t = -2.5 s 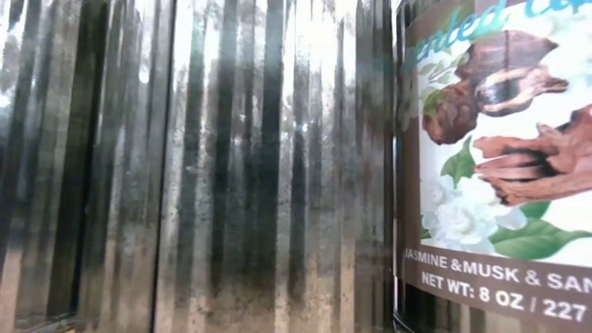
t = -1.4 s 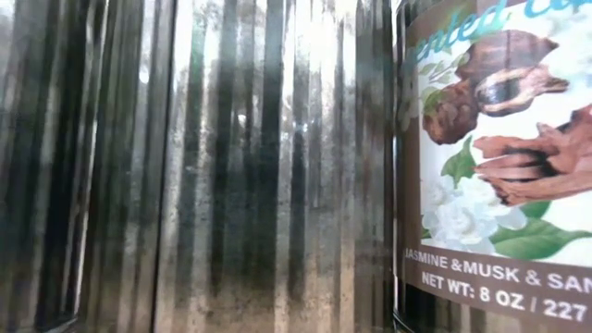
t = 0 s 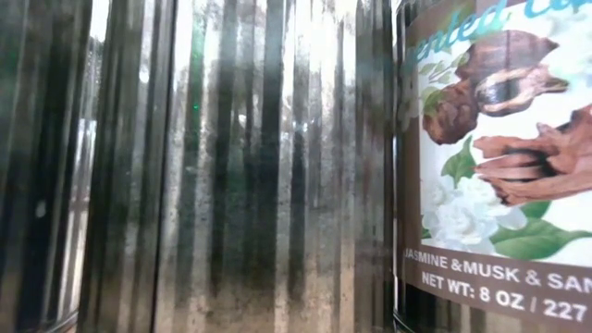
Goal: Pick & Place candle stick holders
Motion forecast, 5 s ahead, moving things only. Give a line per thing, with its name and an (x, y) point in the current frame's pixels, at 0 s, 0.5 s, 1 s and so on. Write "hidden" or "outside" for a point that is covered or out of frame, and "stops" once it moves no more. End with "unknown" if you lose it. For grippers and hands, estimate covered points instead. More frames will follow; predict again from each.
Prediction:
ribbed smoky glass candle holder: (43, 159) (43, 159) (43, 160) (43, 161) (44, 161) (46, 161) (49, 160) (51, 150) (50, 126) (50, 103) hidden

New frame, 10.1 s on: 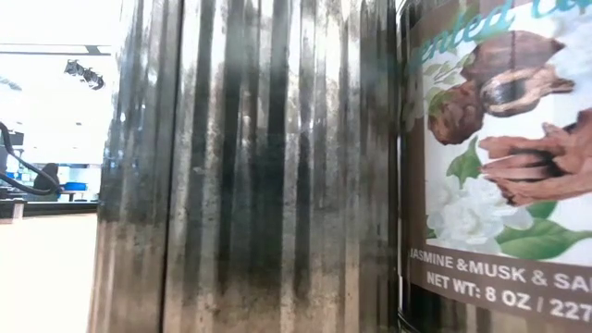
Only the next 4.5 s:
ribbed smoky glass candle holder: (252, 166) (252, 166) (252, 166) (252, 166) (252, 166) (252, 166) (252, 166) (240, 166) (194, 166) (141, 166)
scented candle jar with floral label: (499, 166) (499, 166) (499, 166) (499, 166) (499, 166) (499, 166) (499, 166) (495, 166) (460, 166) (414, 166)

